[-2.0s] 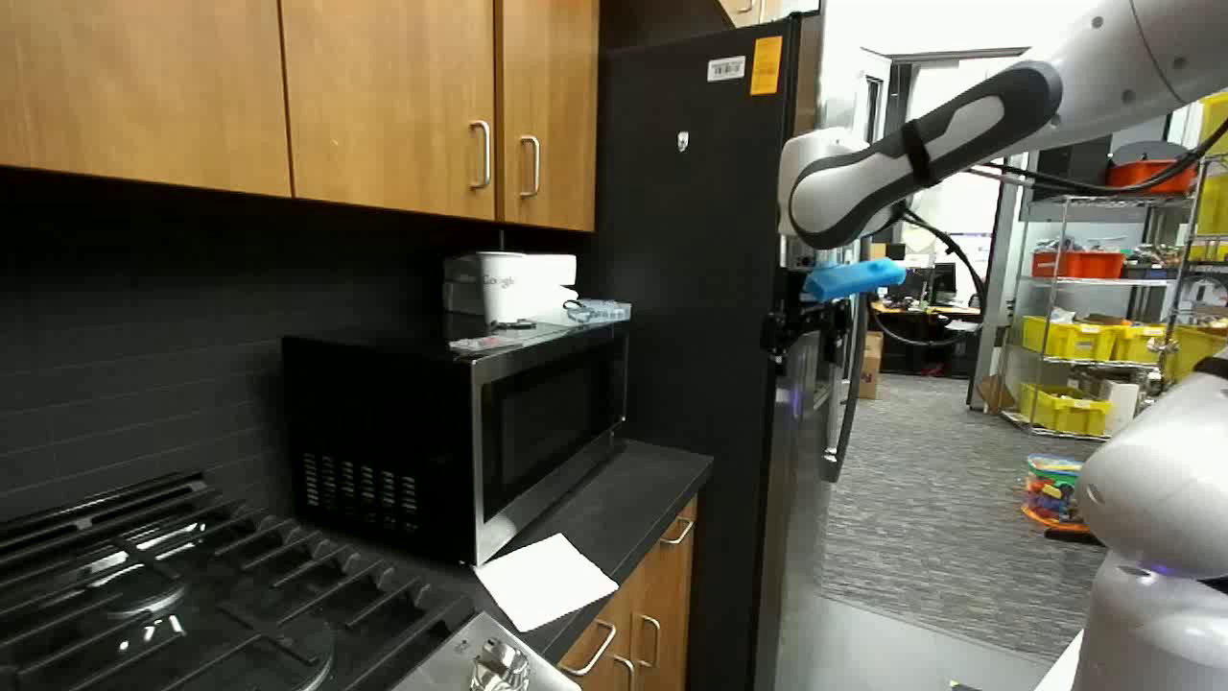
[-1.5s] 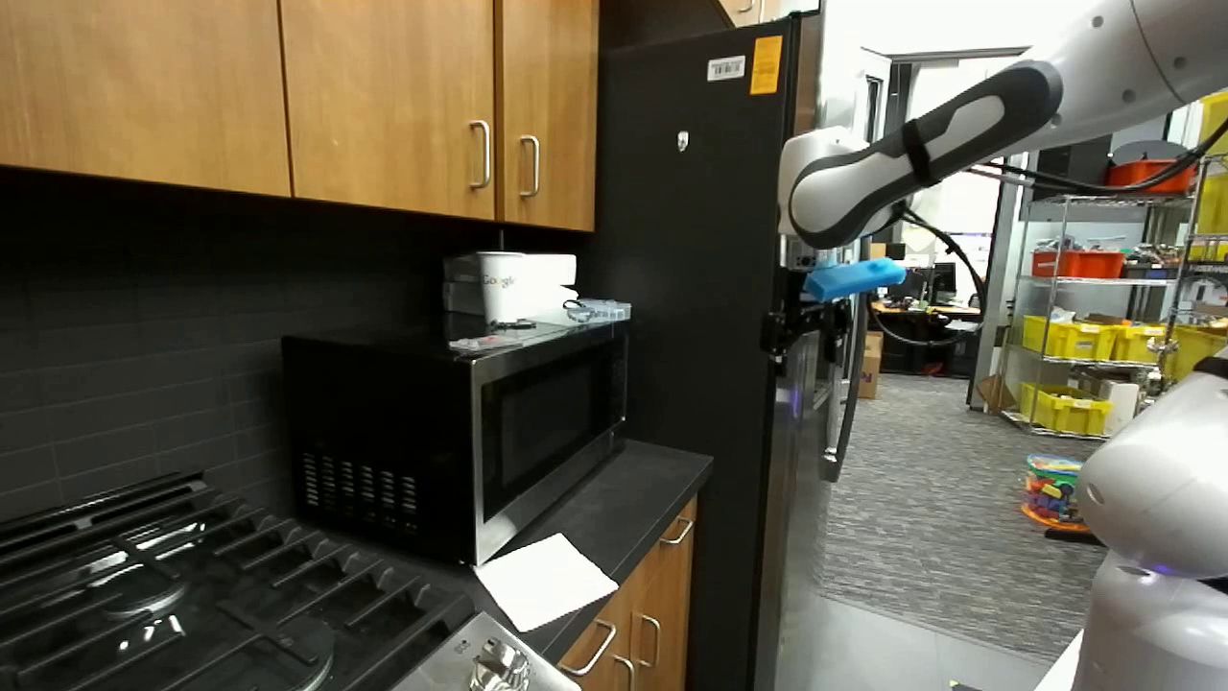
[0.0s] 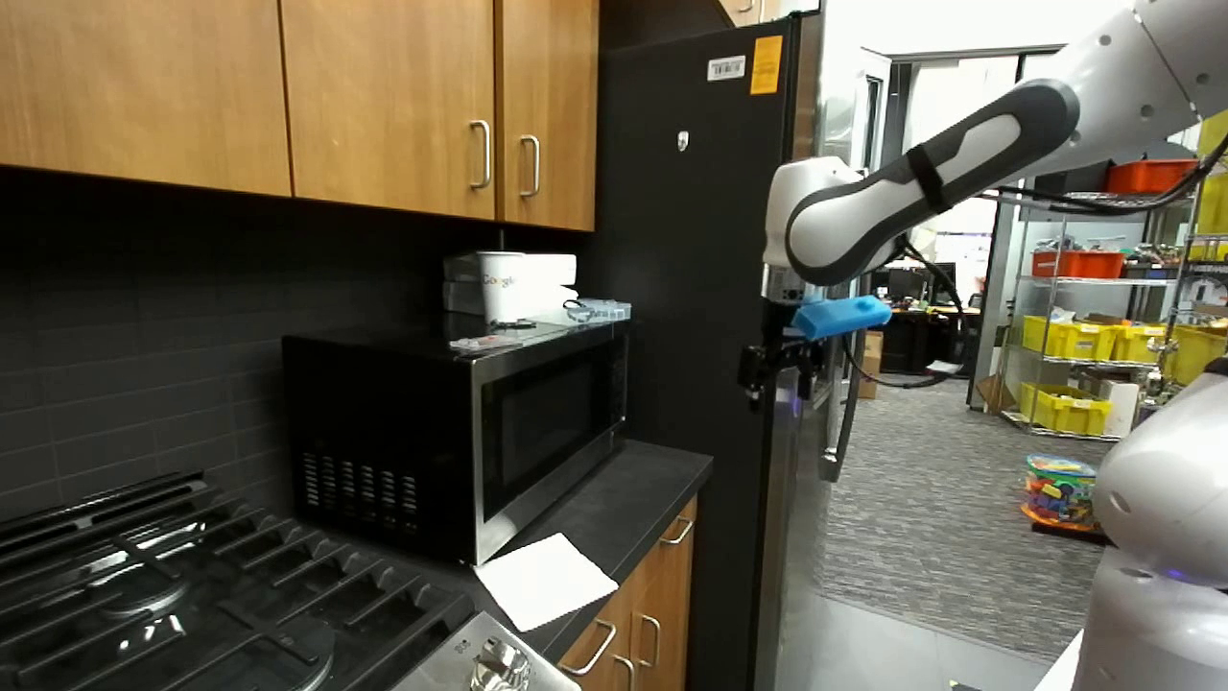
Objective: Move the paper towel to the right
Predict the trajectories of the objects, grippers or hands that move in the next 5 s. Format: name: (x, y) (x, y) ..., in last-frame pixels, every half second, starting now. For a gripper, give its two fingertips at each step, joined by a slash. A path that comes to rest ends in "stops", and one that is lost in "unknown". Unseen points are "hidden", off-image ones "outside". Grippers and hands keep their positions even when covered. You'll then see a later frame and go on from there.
gripper: (800, 398)/(757, 411) (761, 459)/(719, 459) (742, 484)/(706, 489) (723, 498)/(692, 511) (671, 482)/(637, 497) (605, 490)/(559, 502) (590, 526)/(539, 539) (570, 566)/(515, 581) (569, 568)/(517, 581) (586, 557)/(531, 570) (576, 570)/(521, 583)

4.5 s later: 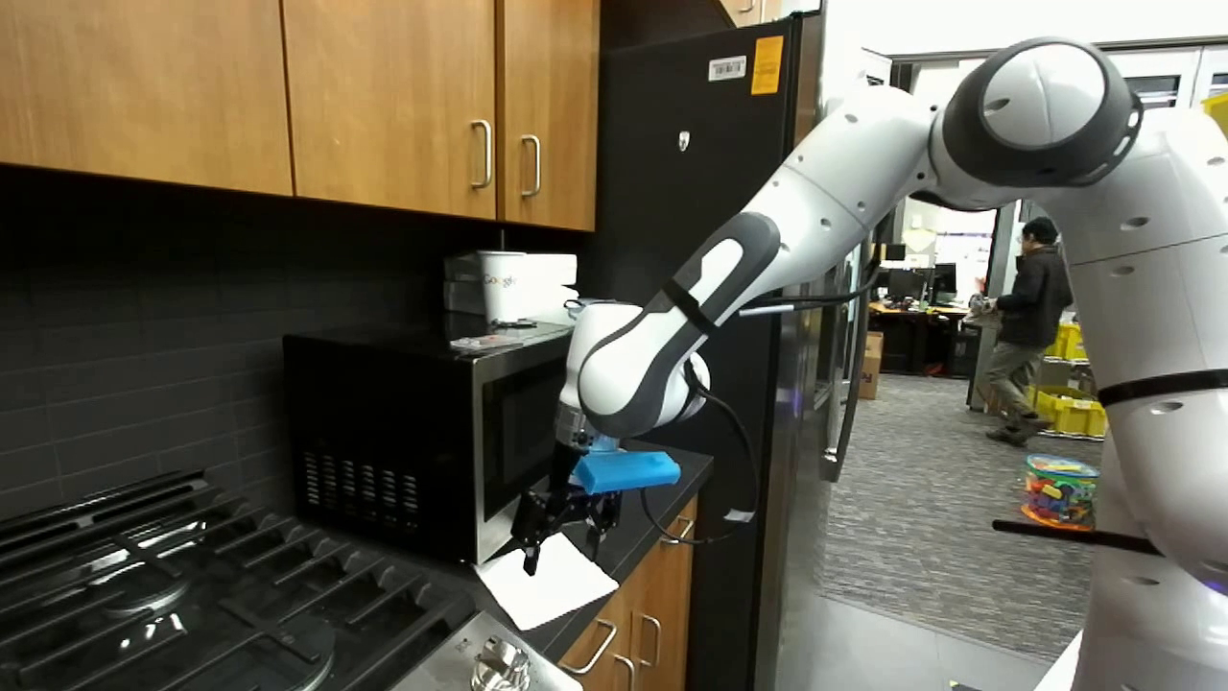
white paper towel: (545, 582) (540, 582) (535, 582) (534, 579) (535, 576) (543, 567) (560, 551) (572, 541) stops
gripper: (586, 557)/(531, 570) (577, 568)/(522, 581) (567, 580)/(518, 592) (551, 583)/(534, 587) (550, 579)/(549, 579) (565, 564)/(565, 564) (590, 543)/(590, 543) (616, 523)/(615, 523) (619, 509)/(619, 509) (604, 506)/(604, 506) (591, 548)/(573, 550)

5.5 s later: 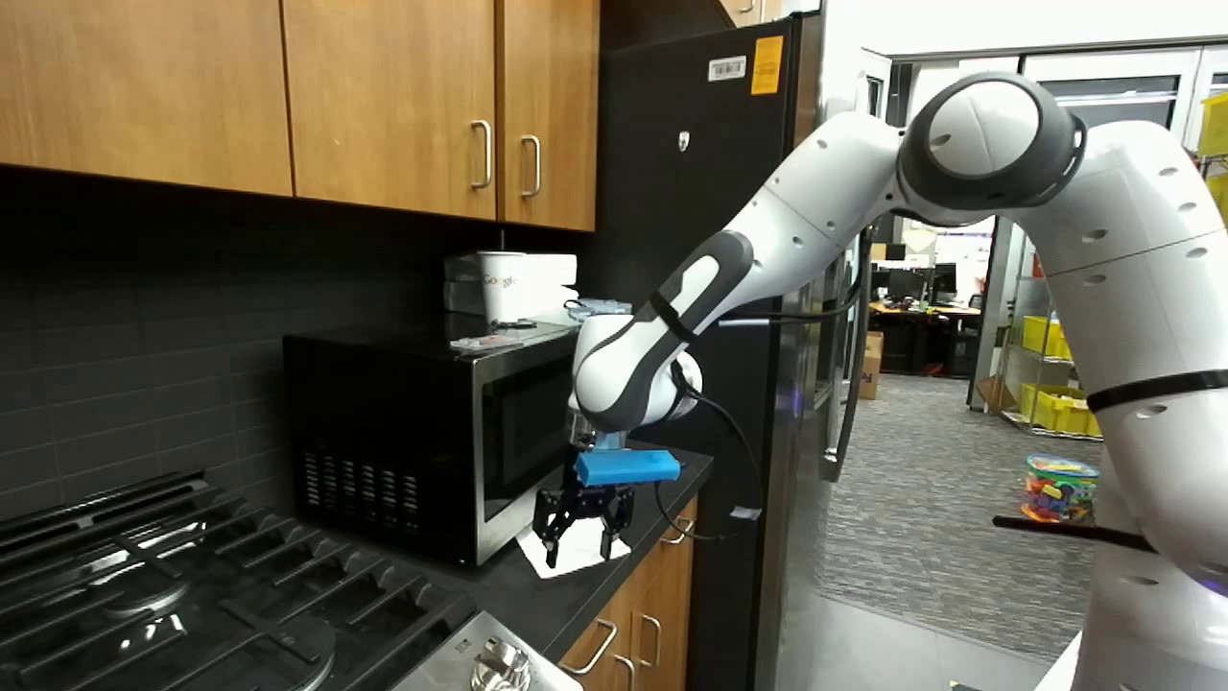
white paper towel: (572, 541) (572, 541) (572, 541) (571, 542) (562, 545) (552, 547) (563, 537) (584, 524) (604, 512) stops
gripper: (601, 556)/(554, 563) (604, 549)/(551, 556) (598, 540)/(545, 546) (600, 548)/(548, 554) (590, 551)/(554, 556) (575, 554)/(572, 554) (584, 548)/(584, 548) (611, 531)/(610, 531) (631, 519)/(631, 519) (633, 516)/(632, 516) (628, 499)/(608, 501)

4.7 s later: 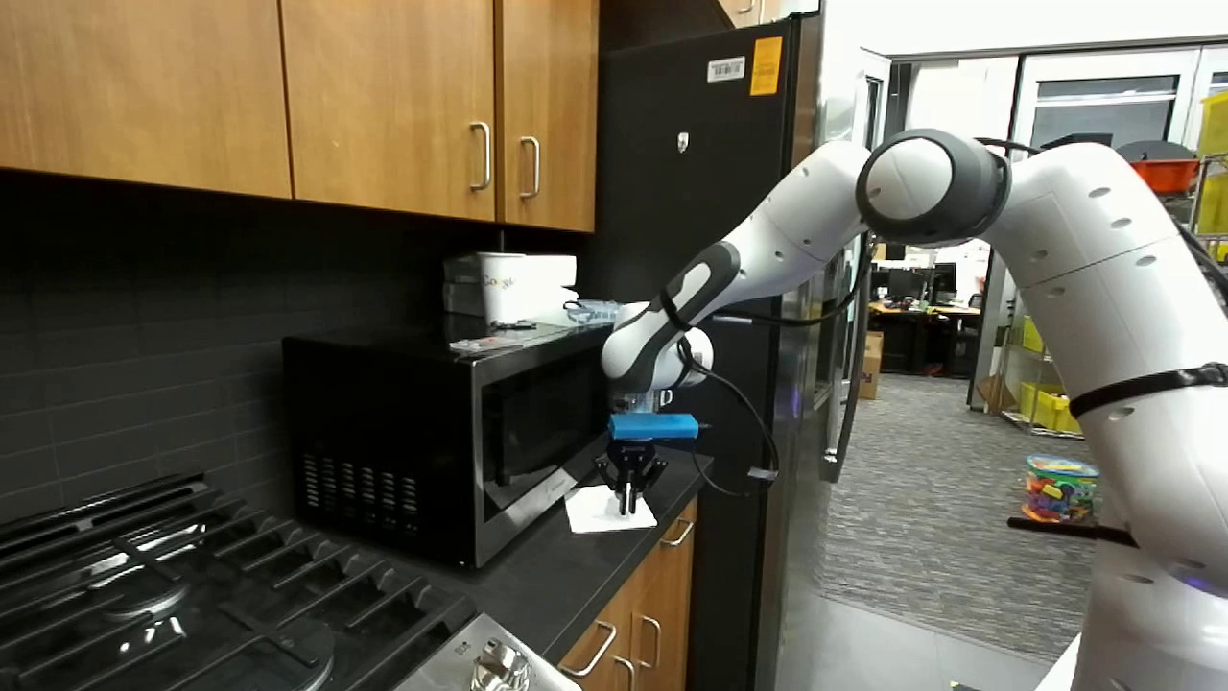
gripper: (630, 511)/(624, 511) (633, 489)/(600, 492) (692, 468)/(638, 469) (763, 458)/(712, 441) (743, 428)/(702, 397) (721, 437)/(689, 406) (715, 443)/(705, 431) (702, 420)/(702, 420) (697, 387)/(697, 387) (658, 381)/(658, 380) (635, 394)/(634, 394)

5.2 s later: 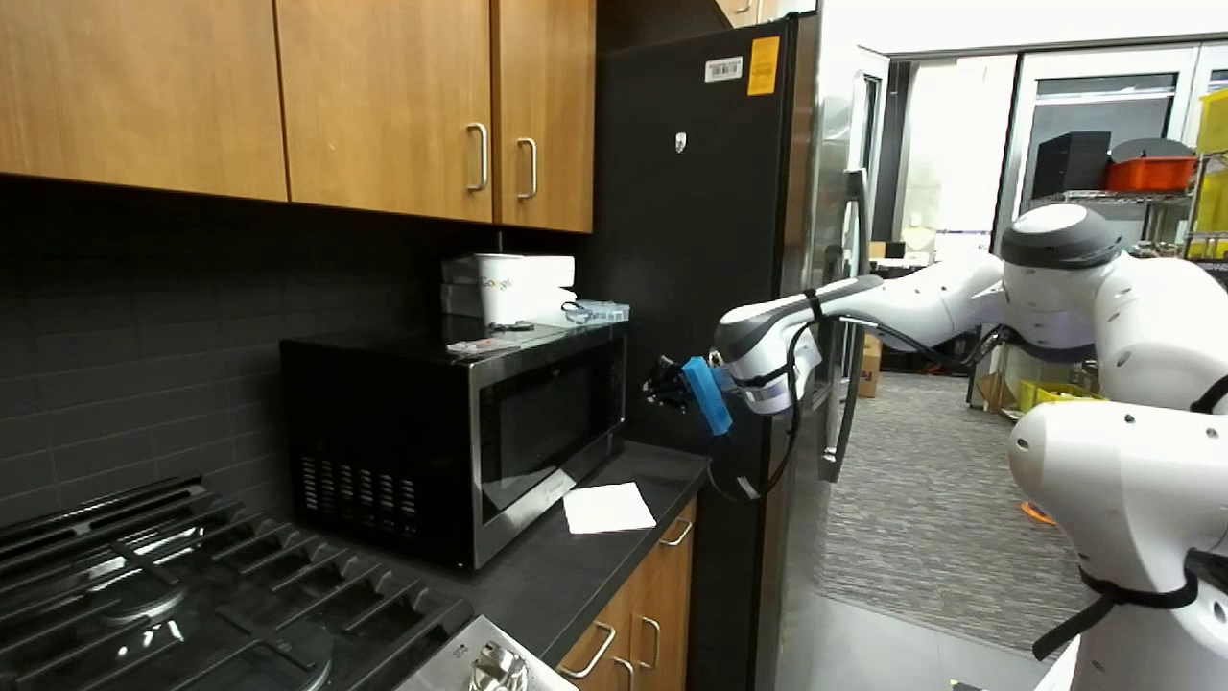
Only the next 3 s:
gripper: (636, 397)/(636, 397) (635, 391)/(634, 391) (620, 385)/(620, 385) (617, 376)/(617, 375) stops

